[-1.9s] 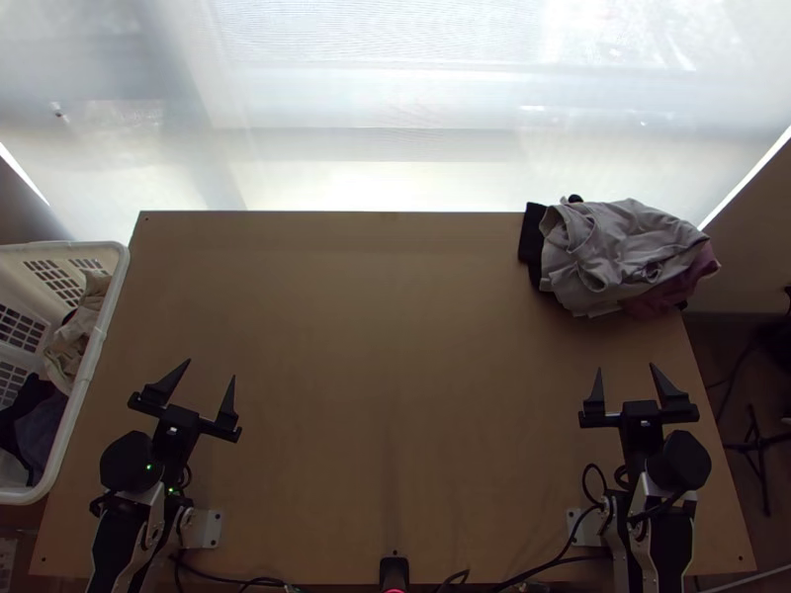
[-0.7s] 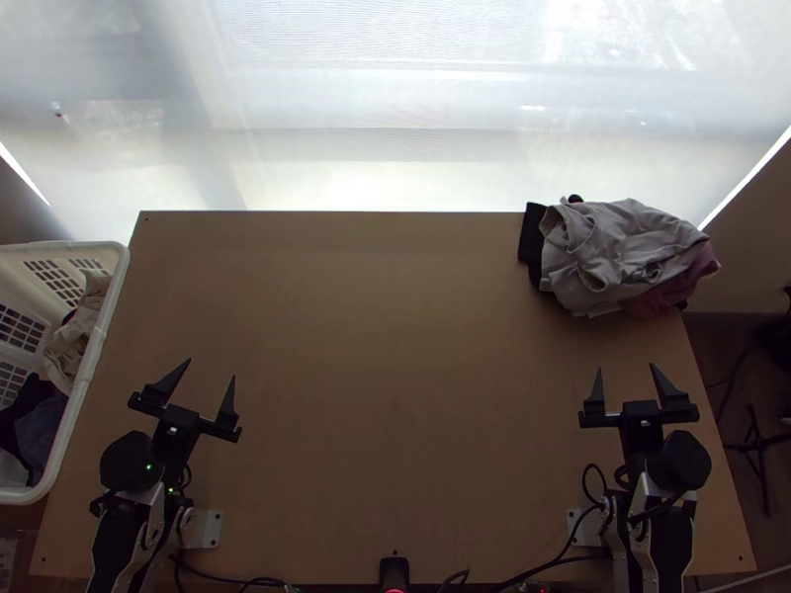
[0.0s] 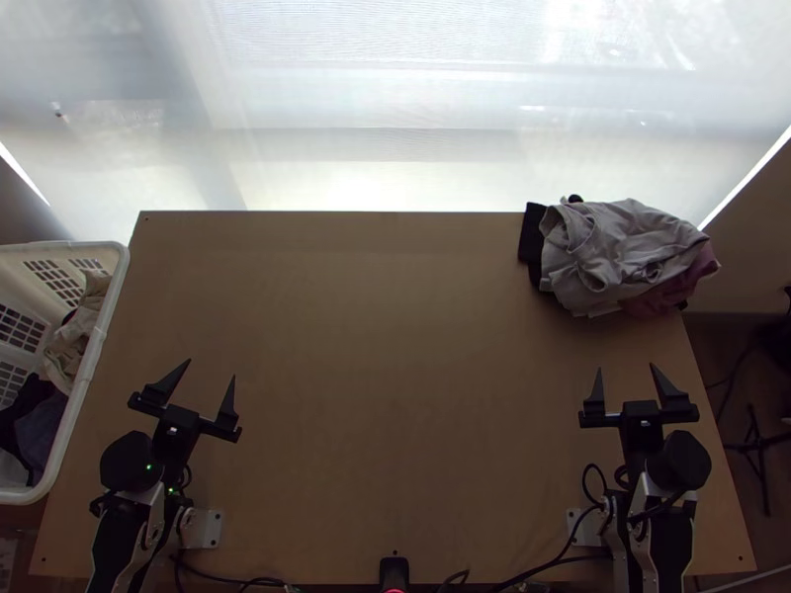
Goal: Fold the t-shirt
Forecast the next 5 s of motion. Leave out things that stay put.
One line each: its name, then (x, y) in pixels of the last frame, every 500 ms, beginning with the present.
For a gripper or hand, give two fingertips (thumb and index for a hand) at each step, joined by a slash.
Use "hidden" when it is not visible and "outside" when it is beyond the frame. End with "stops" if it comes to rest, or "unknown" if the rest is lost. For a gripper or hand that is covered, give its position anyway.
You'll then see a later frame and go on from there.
cream t-shirt: (74, 334) (74, 334) (74, 334) (74, 334) (74, 334) (74, 334) (74, 334) (74, 334) (73, 335) (70, 337) (63, 282)
robot's left gripper: (197, 363)/(241, 382) (197, 363)/(241, 382) (198, 363)/(242, 382) (209, 365)/(252, 386) (155, 338)/(209, 349) (22, 299)/(85, 293) outside/(28, 334) outside/(32, 351) (30, 359)/(62, 353) (50, 351)/(50, 351) (42, 233)/(42, 233)
robot's right gripper: (594, 369)/(649, 362) (594, 369)/(649, 362) (591, 369)/(646, 362) (577, 371)/(629, 359) (613, 341)/(671, 337) (649, 267)/(717, 260) (652, 257)/(723, 248) (649, 269)/(720, 258) (650, 274)/(720, 263) (647, 274)/(715, 263) (634, 282)/(699, 270)

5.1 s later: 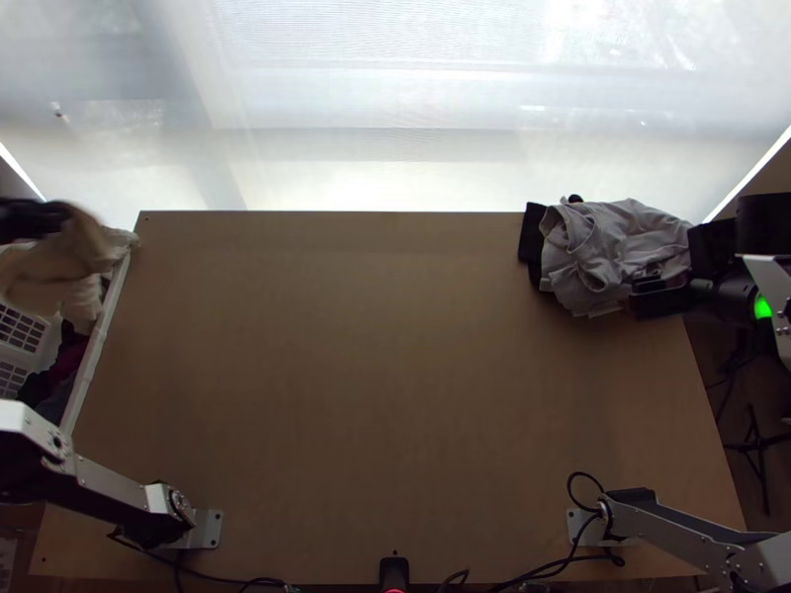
cream t-shirt: (62, 268) (312, 331) (391, 381) (398, 390) (398, 390) (398, 390) (398, 390) (395, 386) (417, 396) (445, 408) (474, 421)
robot's left gripper: (99, 211)/(99, 211) (434, 301)/(434, 301) (535, 339)/(560, 396) (289, 258)/(320, 289) (195, 335)/(225, 347) (217, 352)/(245, 358) (235, 336)/(262, 337) (255, 328)/(255, 328) (150, 203)/(150, 203) (458, 292)/(458, 292) (610, 364)/(632, 421)
robot's right gripper: (631, 290)/(695, 278) (661, 349)/(726, 347) (678, 370)/(744, 379) (592, 365)/(644, 358) (560, 363)/(607, 346) (561, 367)/(608, 348) (562, 373)/(608, 352) (563, 376)/(610, 356) (565, 377)/(612, 358) (593, 400)/(645, 390) (639, 427)/(698, 435)

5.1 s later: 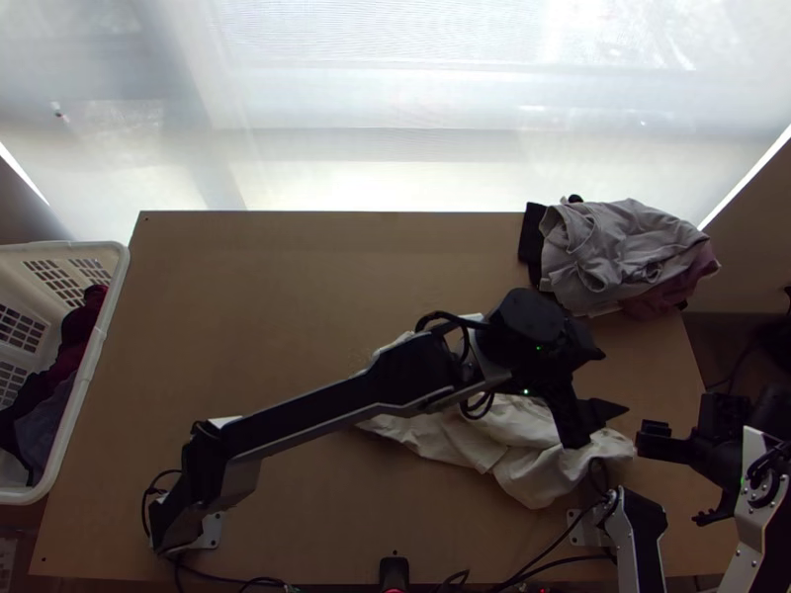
cream t-shirt: (480, 424) (480, 424) (480, 424) (480, 424) (425, 367) (346, 311) (319, 312) (277, 319) (281, 335) (263, 330) (260, 330)
robot's left gripper: (603, 355)/(628, 411) (415, 319)/(429, 361) (401, 323)/(405, 366) (421, 349)/(421, 362) (351, 265)/(351, 265) (279, 284)/(280, 284) (232, 198)/(232, 198) (181, 201)/(182, 202) (181, 225)/(182, 225) (134, 220)/(135, 221) (133, 227)/(133, 228)
robot's right gripper: (640, 428)/(700, 437) (615, 426)/(670, 427) (603, 429)/(656, 426) (601, 432)/(654, 429) (594, 426)/(646, 419) (569, 414)/(615, 403) (557, 419)/(601, 404) (540, 413)/(580, 395) (451, 426)/(476, 390) (347, 451)/(362, 405) (305, 446)/(318, 399)

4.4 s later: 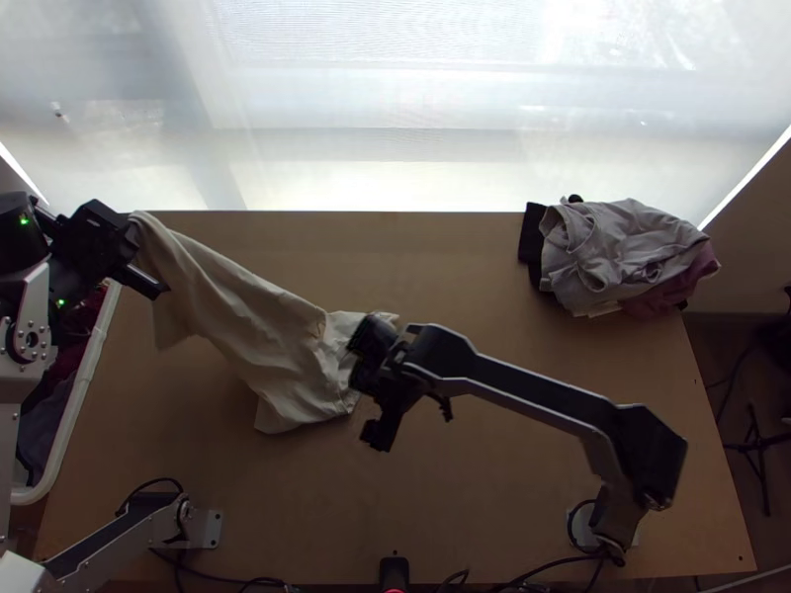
cream t-shirt: (263, 330) (261, 330) (258, 331) (254, 330) (247, 329) (289, 354) (315, 371) (331, 382) stops
robot's left gripper: (138, 218)/(139, 219) (133, 228)/(134, 228) (127, 227)/(128, 228) (117, 228)/(118, 228) (130, 259)/(130, 259) (132, 321)/(132, 322) (143, 348)/(144, 349) (206, 341)/(206, 342) (227, 361)/(227, 361) (229, 366)/(229, 366) (216, 364)/(216, 364)
robot's right gripper: (363, 445)/(380, 400) (308, 449)/(322, 403) (301, 436)/(312, 392) (305, 417)/(307, 405) (327, 385)/(327, 385) (441, 353)/(441, 353) (506, 367)/(506, 367) (474, 337)/(474, 337) (443, 333)/(463, 320) (410, 379)/(435, 345) (417, 376)/(440, 341)

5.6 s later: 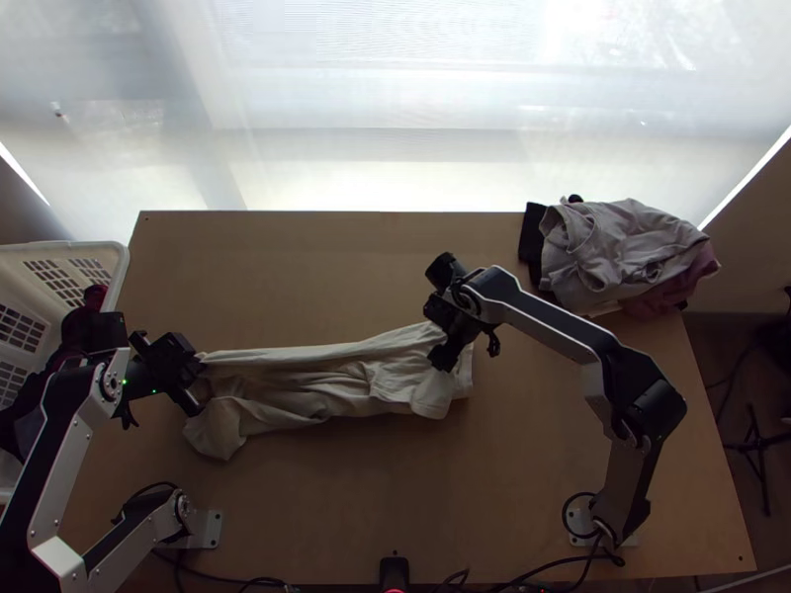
cream t-shirt: (330, 384) (330, 384) (330, 384) (331, 385) (333, 384) (335, 376) (339, 362) (348, 355) (345, 381) (346, 373) (347, 365)
robot's left gripper: (207, 367)/(207, 368) (207, 370)/(207, 370) (208, 372)/(208, 372) (208, 378)/(208, 379) (204, 374)/(204, 374) (196, 370)/(196, 371) (140, 277)/(140, 277) (133, 301)/(133, 301) (137, 310)/(138, 310) (58, 260)/(58, 260) (99, 278)/(99, 279)
robot's right gripper: (440, 363)/(462, 332) (433, 356)/(453, 323) (433, 361)/(453, 331) (439, 342)/(440, 341) (462, 331)/(462, 331) (511, 333)/(511, 332) (544, 324)/(544, 324) (576, 327)/(576, 327) (568, 333)/(568, 333) (614, 278)/(614, 278) (603, 289)/(603, 289)

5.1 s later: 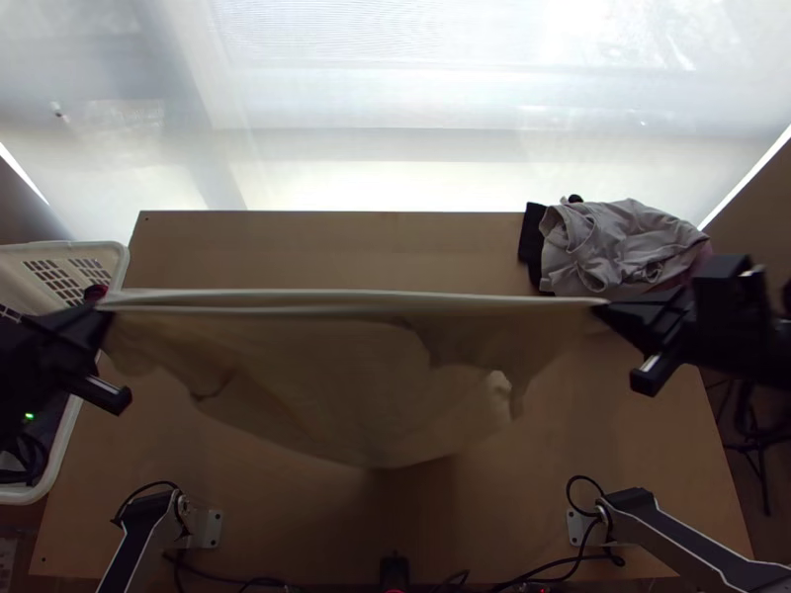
cream t-shirt: (347, 363) (350, 431) (337, 405) (337, 378) (347, 385) (357, 393) (368, 404) (374, 353) (374, 299) stops
hand on the left: outside outside outside outside outside outside outside outside outside (272, 581)/(262, 540) (292, 583)/(294, 549)
robot's left gripper: (122, 304)/(122, 304) (163, 414)/(164, 415) (167, 300)/(167, 300) (184, 303)/(184, 303) (139, 292)/(140, 292) (99, 326)/(99, 326) (169, 327)/(169, 328) (255, 231)/(255, 231) (275, 205)/(275, 205) (251, 207)/(279, 221) (248, 185)/(277, 206)
robot's right gripper: (588, 310)/(588, 310) (562, 404)/(563, 404) (540, 325)/(540, 325) (529, 334)/(529, 334) (587, 337)/(587, 337) (652, 357)/(653, 357) (613, 337)/(614, 337) (507, 246)/(507, 246) (488, 198)/(488, 198) (499, 213)/(513, 206) (493, 219)/(528, 203)

